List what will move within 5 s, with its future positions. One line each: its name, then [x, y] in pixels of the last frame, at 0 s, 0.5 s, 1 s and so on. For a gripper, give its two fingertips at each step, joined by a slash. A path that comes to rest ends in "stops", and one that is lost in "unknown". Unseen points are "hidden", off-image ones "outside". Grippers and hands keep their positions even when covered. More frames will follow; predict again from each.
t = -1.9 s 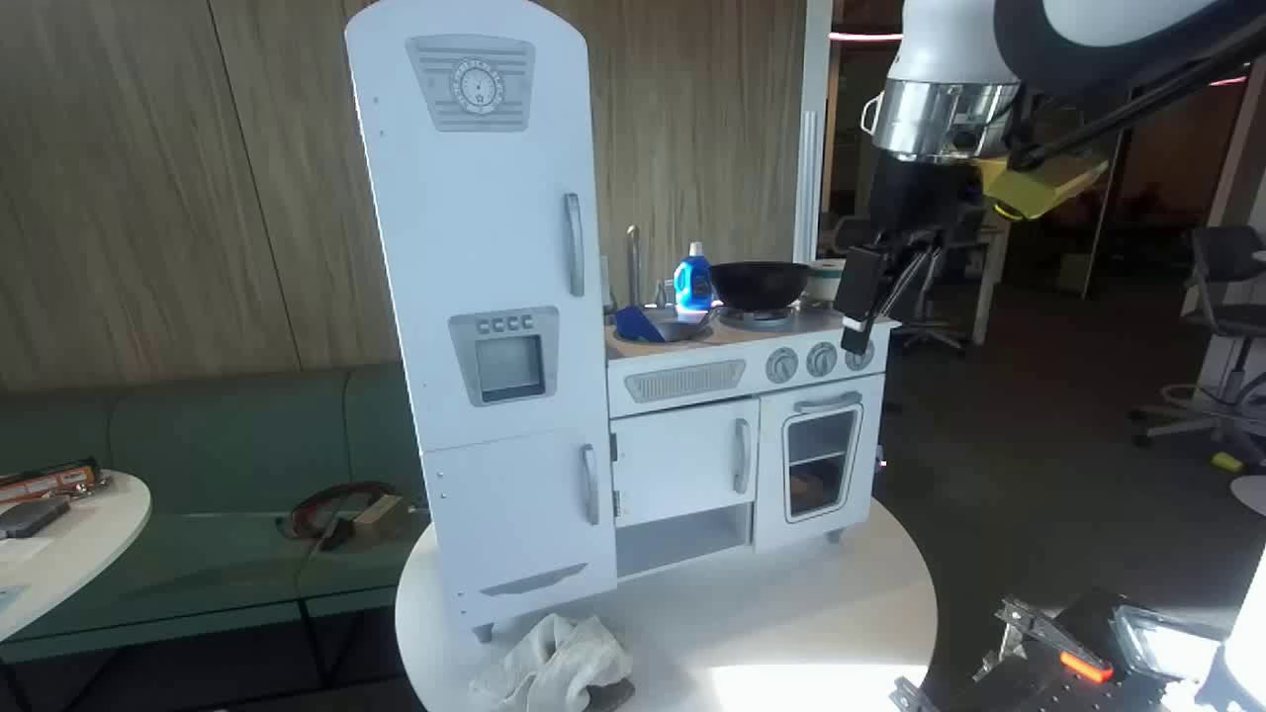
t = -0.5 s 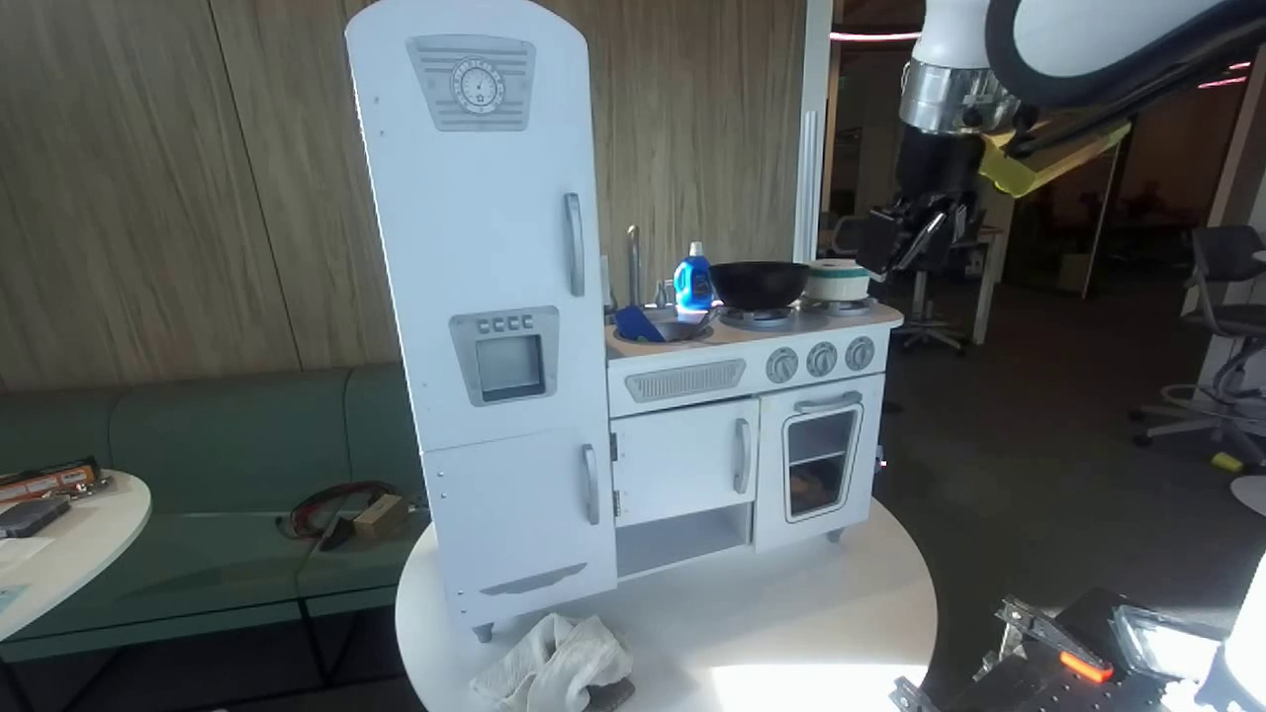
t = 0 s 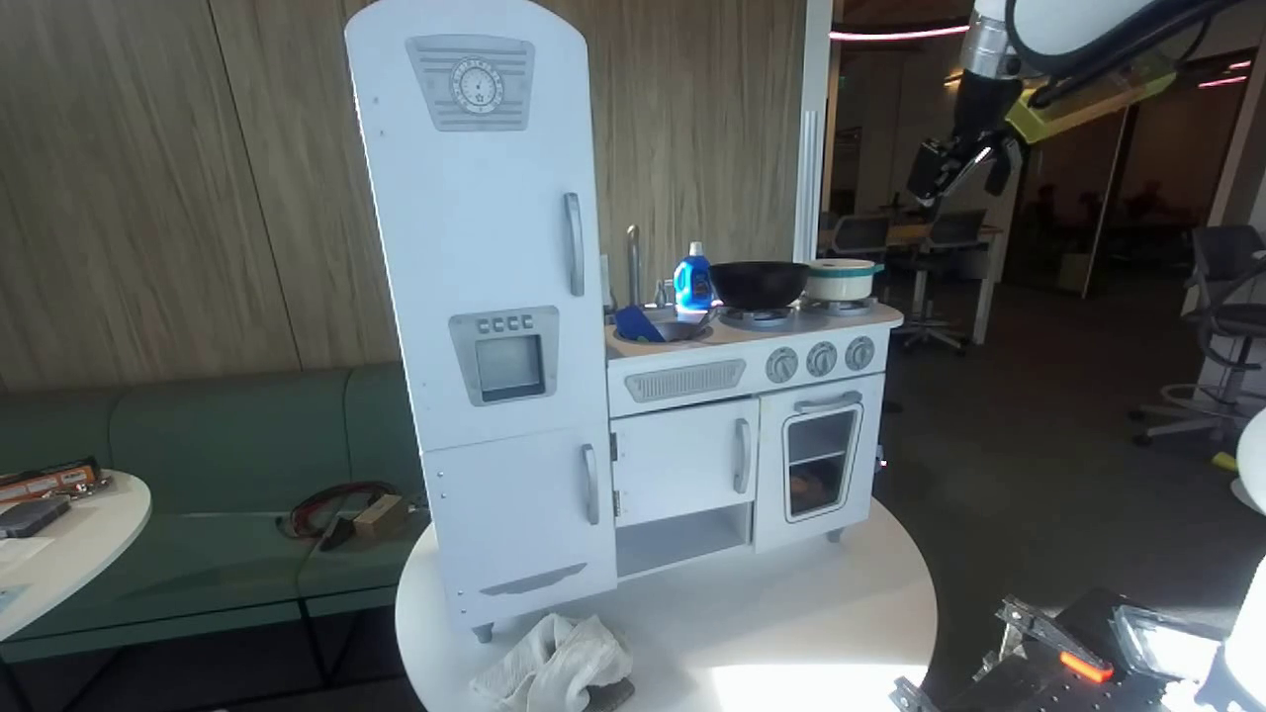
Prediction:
gripper: [987, 190]/[927, 217] [971, 192]/[915, 210] [946, 202]/[896, 218] [935, 207]/[885, 221] [904, 191]/[858, 205] [901, 209]/[858, 218] [889, 211]/[846, 212] [886, 210]/[843, 211] [843, 199]/[795, 198] stops

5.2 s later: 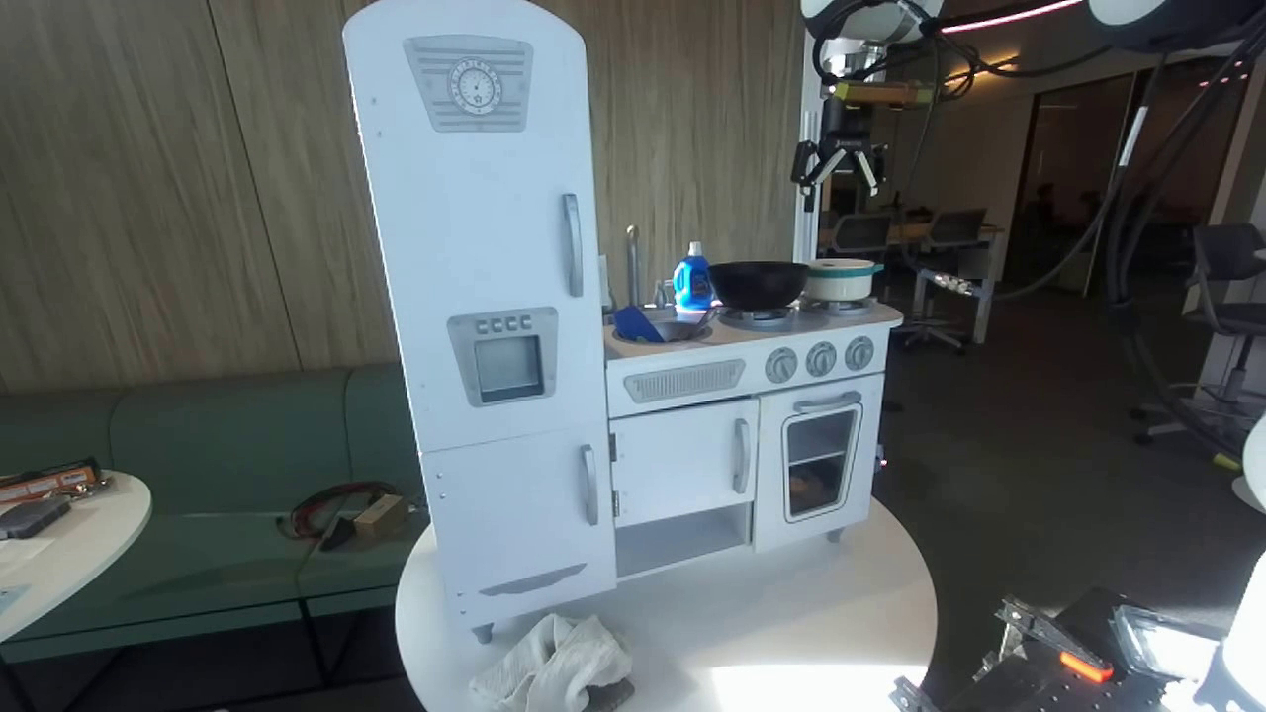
gripper: [864, 211]/[814, 211] [908, 235]/[862, 234] [912, 254]/[874, 254] [891, 258]/[856, 253] [885, 270]/[852, 264] [869, 259]/[854, 257] [869, 261]/[855, 259] [879, 261]/[846, 255] [874, 272]/[845, 267] [862, 274]/[854, 272] [866, 269]/[864, 269]

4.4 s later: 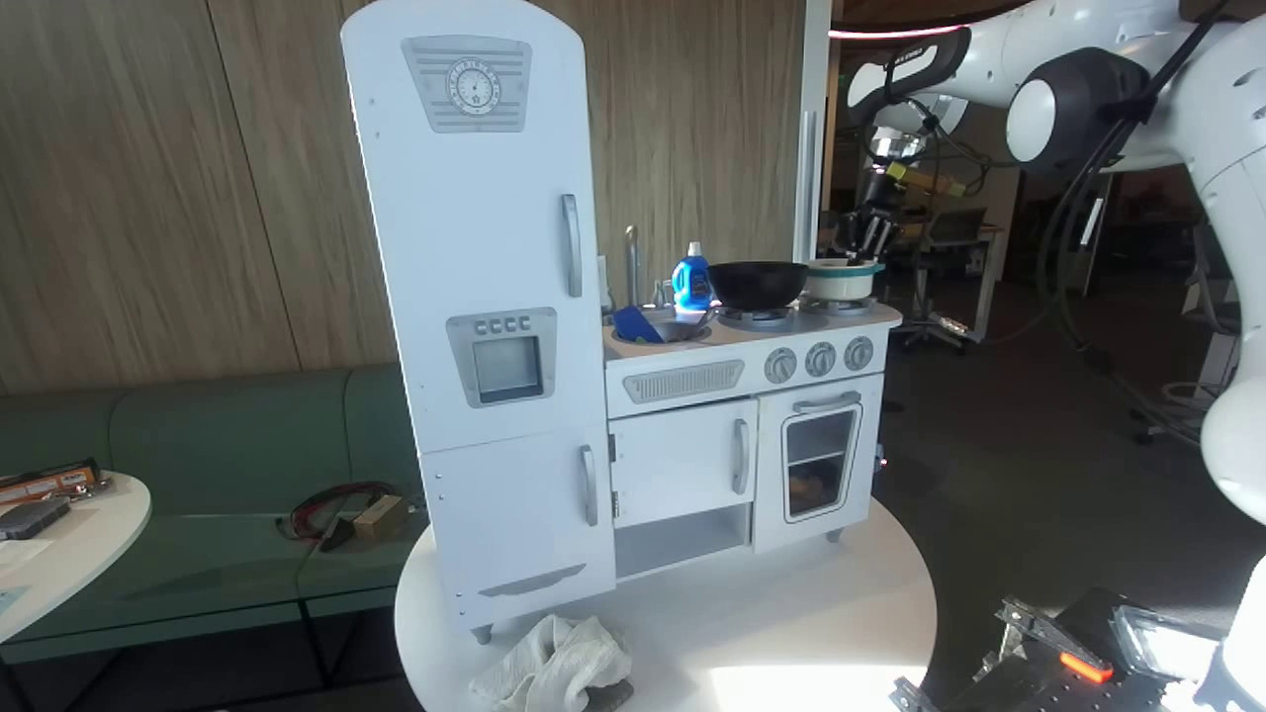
white pot with teal rim: [841, 279] [848, 265] [856, 251] [842, 236] [814, 220] [787, 205] [777, 205] [771, 209] [765, 208] [757, 197] [748, 194]
brown food pieces: hidden hidden hidden hidden hidden [783, 198] [778, 204] [771, 212] [764, 214] [759, 203] [750, 200]
gripper: [864, 274]/[852, 272] [864, 271]/[862, 271] [883, 255]/[881, 255] [888, 200]/[885, 201] [852, 156]/[850, 157] [814, 177]/[813, 179] [795, 181]/[794, 183] [778, 185]/[777, 187] [775, 178]/[774, 180] [771, 170]/[770, 173] [761, 158]/[760, 160]

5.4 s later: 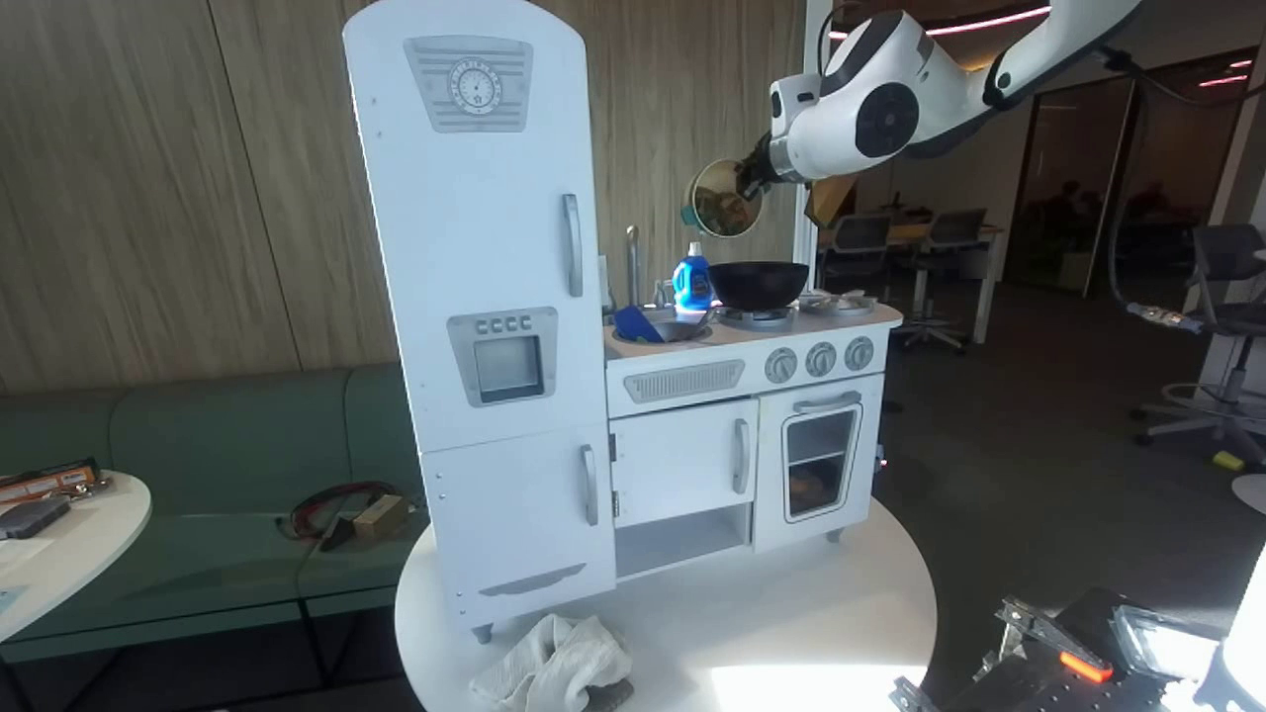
white pot with teal rim: [724, 198] [717, 196] [741, 208] [745, 219] [732, 205] [739, 202] [757, 203] [769, 205] [753, 185] [763, 192] [766, 197]
brown food pieces: [728, 204] [720, 202] [749, 216] [751, 225] [738, 213] [743, 210] [759, 211] [770, 213] [755, 197] [763, 203] [759, 233]
gripper: [739, 166]/[737, 168] [731, 161]/[729, 163] [763, 175]/[761, 178] [753, 176]/[751, 179] [740, 159]/[739, 162] [756, 160]/[754, 162] [784, 169]/[782, 172] [792, 174]/[790, 177] [779, 147]/[777, 150] [787, 159]/[785, 161] [792, 163]/[790, 165]

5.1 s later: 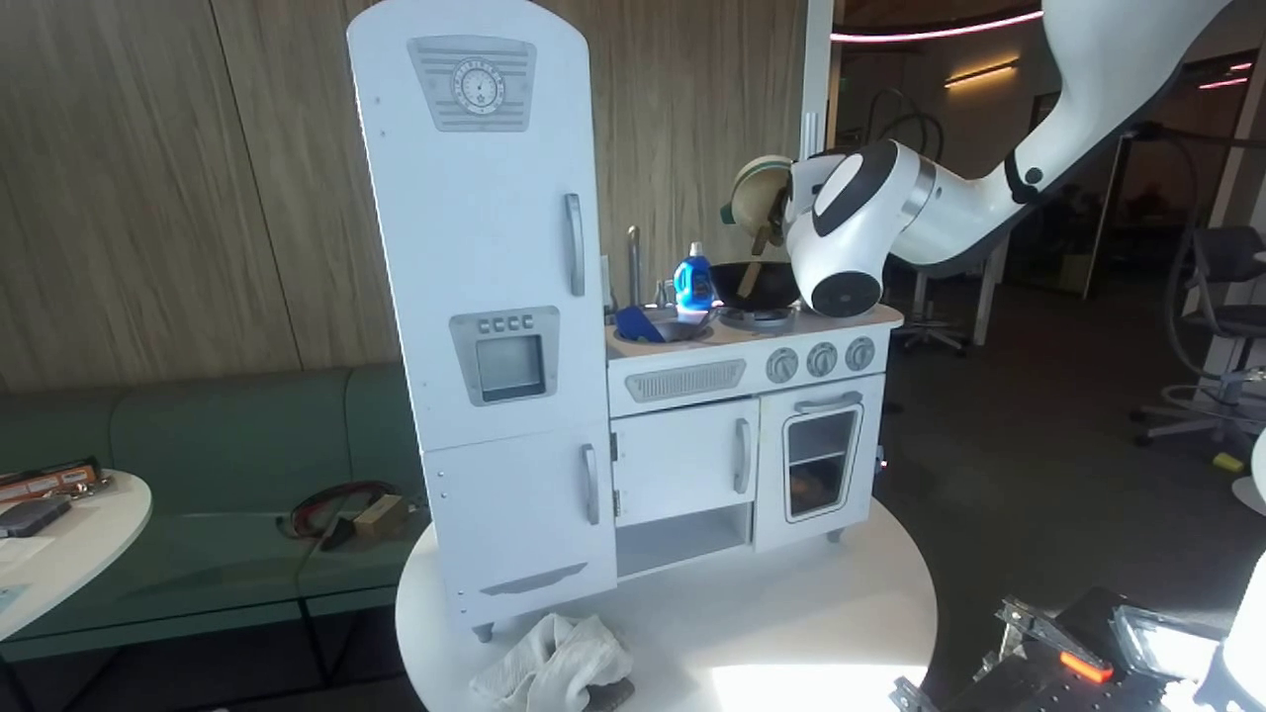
white pot with teal rim: [766, 198] [793, 218] [817, 193] [841, 166] [855, 196] [871, 169] [879, 171] [882, 194] [877, 223] [867, 250] [858, 263]
brown food pieces: [758, 237] [747, 317] [745, 327] stops
gripper: [791, 163]/[789, 165] [819, 182]/[817, 184] [852, 180]/[849, 182] [881, 113]/[878, 115] [888, 180]/[885, 181] [904, 162]/[901, 163] [929, 150]/[926, 150] [918, 184]/[915, 185] [918, 214]/[915, 215] [904, 242]/[901, 243] [891, 253]/[889, 254]

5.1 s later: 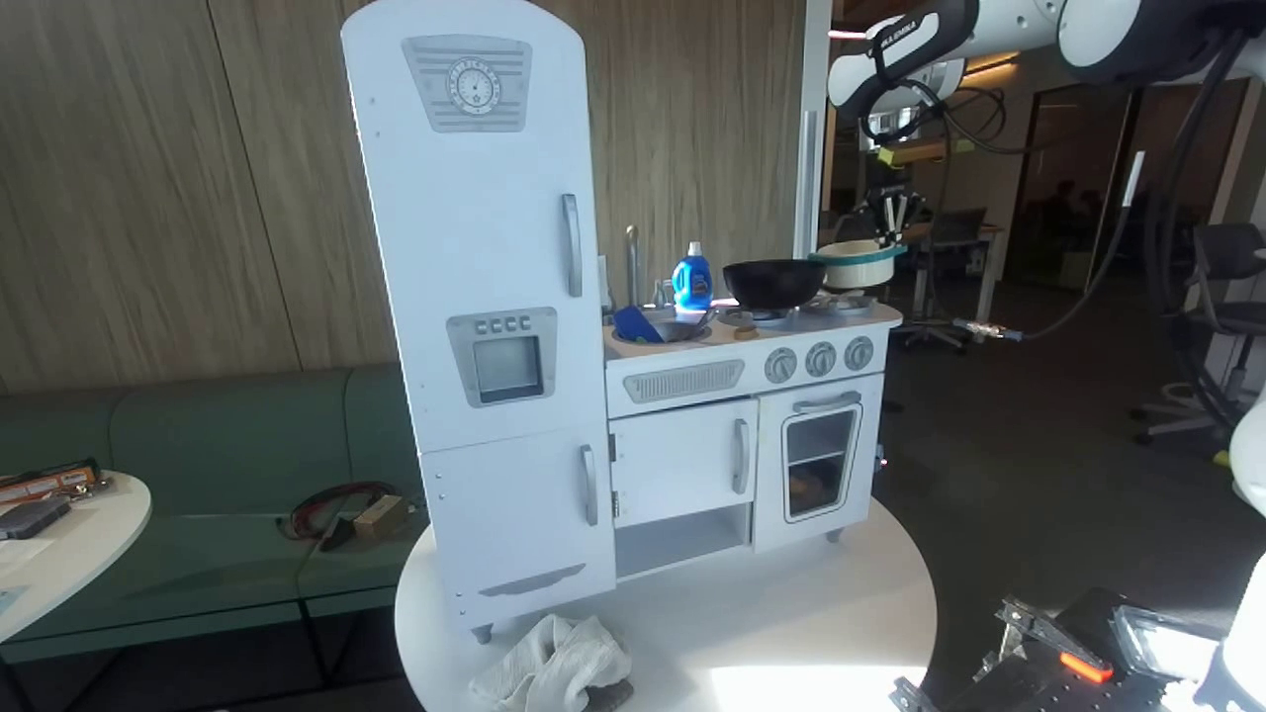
gripper: [890, 254]/[887, 255] [884, 258]/[881, 259] [880, 258]/[877, 259] [876, 260]/[874, 261] [884, 262]/[869, 265] [896, 248]/[858, 258] [897, 194]/[853, 207] [860, 183]/[816, 194] [838, 180]/[797, 190] [823, 195]/[786, 204] [758, 236]/[734, 243]

